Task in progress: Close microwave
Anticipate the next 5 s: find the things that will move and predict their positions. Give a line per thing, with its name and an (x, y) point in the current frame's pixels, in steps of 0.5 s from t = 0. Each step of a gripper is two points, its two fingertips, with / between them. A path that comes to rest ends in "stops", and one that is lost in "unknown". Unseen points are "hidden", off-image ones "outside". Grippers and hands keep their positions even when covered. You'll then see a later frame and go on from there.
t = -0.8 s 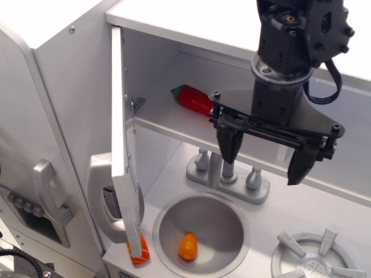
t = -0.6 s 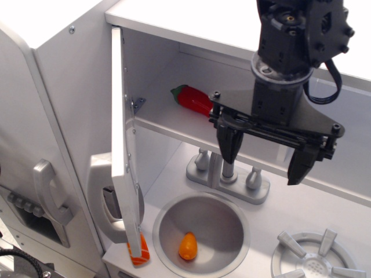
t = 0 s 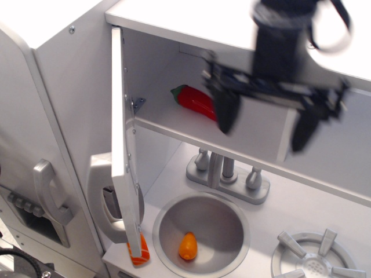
white microwave door: (123, 146) (123, 146) (123, 146) (123, 146) (134, 143) (160, 134) (177, 126) (189, 119) (189, 119) (192, 116) (203, 101)
black gripper: (225, 133)/(296, 152) (159, 98)/(225, 110) (106, 82)/(168, 90) (80, 96)/(139, 104) (95, 108)/(156, 114) (138, 112)/(199, 117) (161, 121)/(228, 129) (153, 129)/(223, 140) (122, 120)/(182, 130) (137, 113)/(191, 121) (165, 103)/(218, 109)

